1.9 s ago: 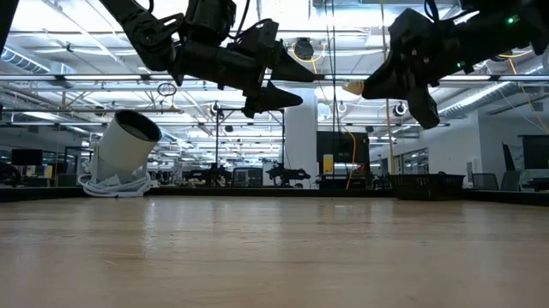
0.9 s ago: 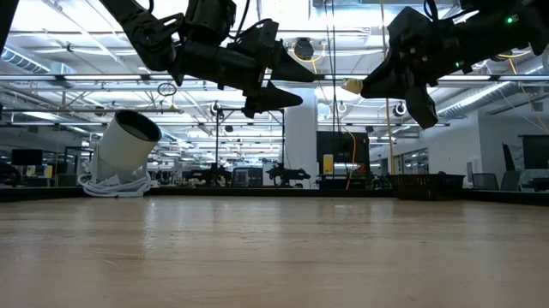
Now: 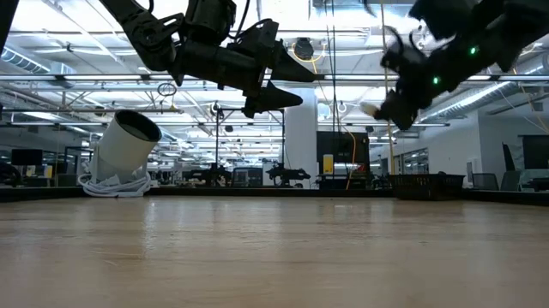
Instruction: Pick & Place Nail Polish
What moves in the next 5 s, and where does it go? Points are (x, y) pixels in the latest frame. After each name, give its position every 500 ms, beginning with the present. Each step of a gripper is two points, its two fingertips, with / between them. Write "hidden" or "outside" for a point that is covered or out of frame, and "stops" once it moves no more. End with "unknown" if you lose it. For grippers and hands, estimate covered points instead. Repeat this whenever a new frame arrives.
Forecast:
pale yellow nail polish bottle: (371, 110) (407, 159) hidden hidden hidden hidden hidden hidden hidden hidden hidden
robot's left gripper: (304, 100)/(315, 78) (304, 100)/(315, 78) (304, 100)/(315, 78) (304, 100)/(315, 78) (305, 82)/(316, 59) (296, 77)/(297, 48) (206, 78)/(215, 64) (150, 92)/(149, 75) (142, 99)/(141, 83) stops
robot's right gripper: (376, 110)/(378, 108) (422, 160)/(426, 158) (421, 162)/(429, 157) (399, 159)/(406, 157) (365, 104)/(366, 109) (372, 85)/(371, 92) (387, 67)/(385, 75) (388, 66)/(385, 74) (402, 61)/(399, 68) (423, 56)/(418, 65) (439, 44)/(428, 56)

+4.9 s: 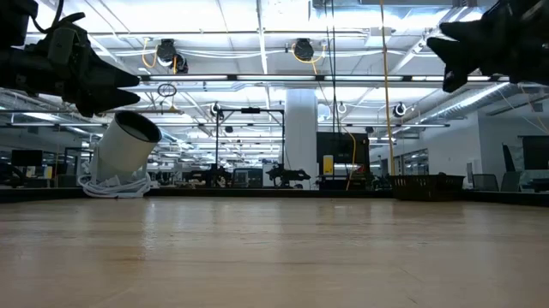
robot's right gripper: (429, 54)/(422, 64) (454, 45)/(440, 58) (451, 78)/(440, 87) stops

